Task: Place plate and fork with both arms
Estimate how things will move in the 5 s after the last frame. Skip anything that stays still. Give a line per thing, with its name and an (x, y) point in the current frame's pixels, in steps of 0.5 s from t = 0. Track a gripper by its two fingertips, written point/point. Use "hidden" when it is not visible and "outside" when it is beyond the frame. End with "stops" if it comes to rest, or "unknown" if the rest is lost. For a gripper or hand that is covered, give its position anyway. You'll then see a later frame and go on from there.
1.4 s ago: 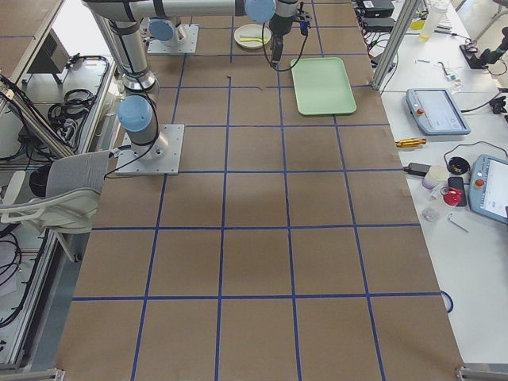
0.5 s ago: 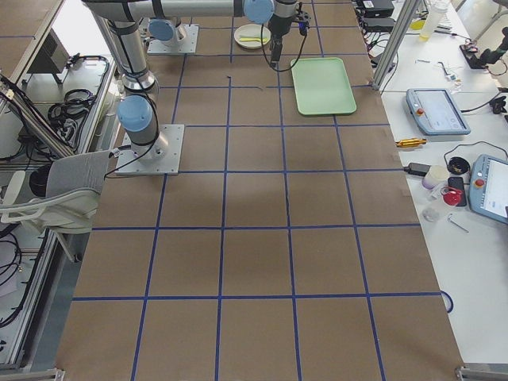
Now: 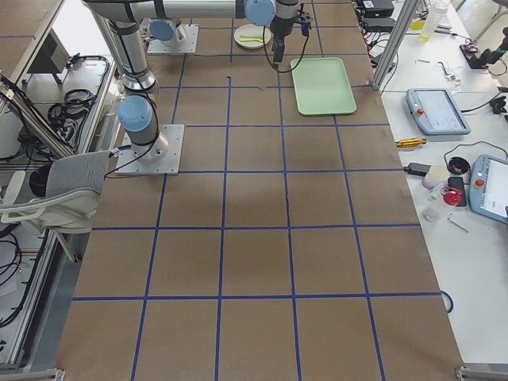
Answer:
round cream plate: (252, 36) (252, 36) (252, 36) (252, 36) (252, 36) (252, 36) (252, 36) (252, 36) (255, 34) (270, 31) (291, 32)
robot's left gripper: outside/(270, 1) outside/(270, 3) outside/(270, 2) outside outside/(268, 5) (257, 12)/(258, 18) (253, 19)/(253, 24) (251, 23)/(251, 27) (253, 22)/(253, 22) (264, 12)/(265, 12) (288, 19)/(288, 19)

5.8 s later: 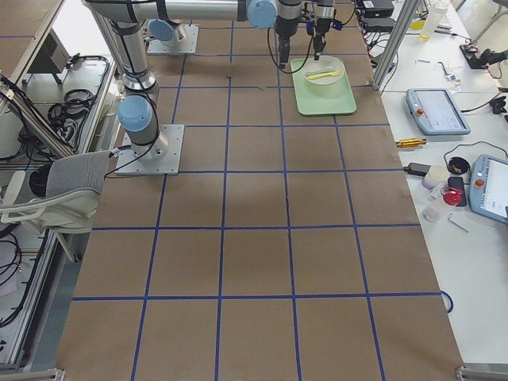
round cream plate: (324, 70) (323, 77) (322, 82) stops
yellow plastic fork: (324, 75) (322, 82) (321, 86) stops
robot's left gripper: (315, 59)/(315, 59) (315, 67)/(315, 68) (317, 66)/(318, 68) (313, 35)/(316, 42) (298, 3)/(300, 12) (290, 3)/(291, 12) (287, 4)/(288, 13) stops
robot's right gripper: (281, 52)/(282, 68) (281, 52)/(282, 68) (284, 53)/(285, 69) (307, 61)/(310, 76) (321, 71)/(324, 81) (321, 75)/(324, 84) (319, 79)/(322, 88) (317, 82)/(319, 91) stops

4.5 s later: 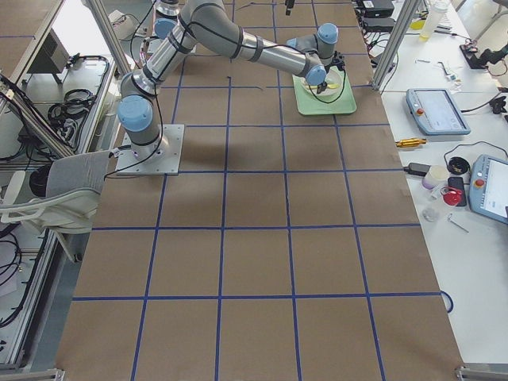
yellow plastic fork: (322, 87) (323, 86) (324, 85) (325, 85) (328, 84) (331, 83) (329, 90) (327, 96) (325, 100) stops
robot's left gripper: (286, 5)/(287, 14) (286, 4)/(287, 13) (286, 3)/(287, 12) (287, 3)/(288, 12) (288, 3)/(289, 12) (289, 3)/(290, 12) (289, 3)/(290, 12) (289, 4)/(290, 13) (289, 2)/(290, 11) (285, 1)/(287, 11) (273, 0)/(275, 11)
robot's right gripper: (315, 83)/(318, 92) (315, 82)/(318, 91) (314, 83)/(317, 92) (315, 87)/(316, 90) (318, 84)/(318, 85) (324, 87)/(325, 89) (321, 99)/(321, 101) (317, 100)/(318, 104) (315, 85)/(319, 99) (301, 68)/(307, 83) (283, 49)/(288, 64)

